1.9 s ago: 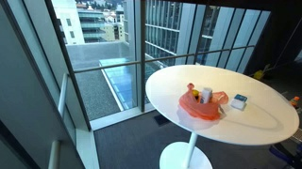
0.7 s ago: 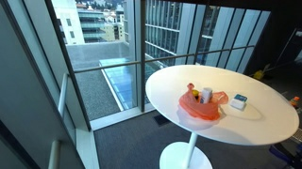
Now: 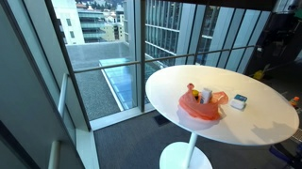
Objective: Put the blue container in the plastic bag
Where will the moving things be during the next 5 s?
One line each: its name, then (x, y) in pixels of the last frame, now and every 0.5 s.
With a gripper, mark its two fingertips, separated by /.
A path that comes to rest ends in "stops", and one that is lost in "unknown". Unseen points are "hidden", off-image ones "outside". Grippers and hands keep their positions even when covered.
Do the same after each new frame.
blue and white container: (239, 102) (239, 102) (239, 102) (239, 102) (239, 102) (239, 102) (239, 102) (239, 102) (239, 99) (234, 90) (231, 85)
gripper: (277, 56)/(261, 57) (265, 67)/(247, 68) (263, 69)/(244, 70) (258, 75)/(240, 75) (253, 86)/(235, 86) (253, 93)/(235, 92) (248, 98)/(231, 96) (247, 102)/(231, 99) (244, 101)/(232, 99) (238, 90)/(226, 88) (233, 83)/(222, 82)

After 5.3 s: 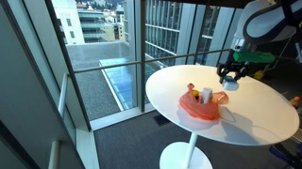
blue and white container: (230, 84) (229, 85) (223, 85) (215, 87) (211, 89) (208, 92) (204, 94) (209, 97) (210, 108) stops
white carton: (206, 97) (206, 97) (206, 97) (206, 97) (205, 97) (205, 97) (204, 98) (208, 98) (214, 100) (215, 104) (215, 107)
gripper: (233, 84)/(221, 83) (233, 85)/(221, 84) (225, 84)/(214, 85) (217, 84)/(206, 86) (207, 87)/(197, 89) (203, 87)/(193, 90) (204, 89)/(195, 92) (210, 89)/(198, 93) (218, 93)/(203, 97) (230, 96)/(215, 99) (237, 90)/(221, 93)

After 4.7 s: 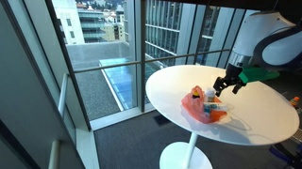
blue and white container: (209, 109) (209, 109) (209, 109) (209, 109) (209, 109) (209, 109) (209, 109) (210, 109) (210, 108) (212, 107) (214, 106)
gripper: (234, 93)/(218, 96) (240, 90)/(224, 92) (245, 92)/(229, 94) (239, 95)/(224, 96) (233, 97)/(219, 99) (230, 99)/(216, 100) (225, 98)/(215, 100) (224, 101)/(216, 102) (221, 102)/(218, 102) (220, 100)/(220, 100) (226, 96)/(226, 96)

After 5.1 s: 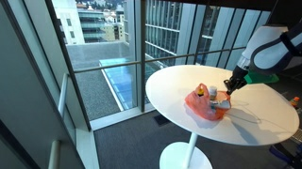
gripper: (228, 94)/(228, 94) (233, 88)/(233, 88) (235, 86)/(235, 86) (237, 79)/(236, 79) (240, 77)/(236, 77) (247, 85)/(235, 86) (244, 92)/(231, 93) (238, 96)/(228, 97) (232, 96)/(230, 97) (231, 94)/(231, 94) (231, 85)/(231, 85)

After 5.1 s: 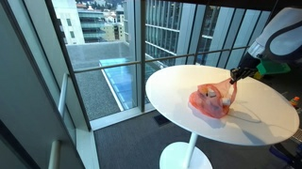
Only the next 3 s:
gripper: (232, 84)/(231, 84) (233, 82)/(233, 82) (238, 93)/(236, 93) (244, 93)/(234, 93) (253, 88)/(239, 90) (264, 83)/(249, 84) (273, 73)/(257, 74)

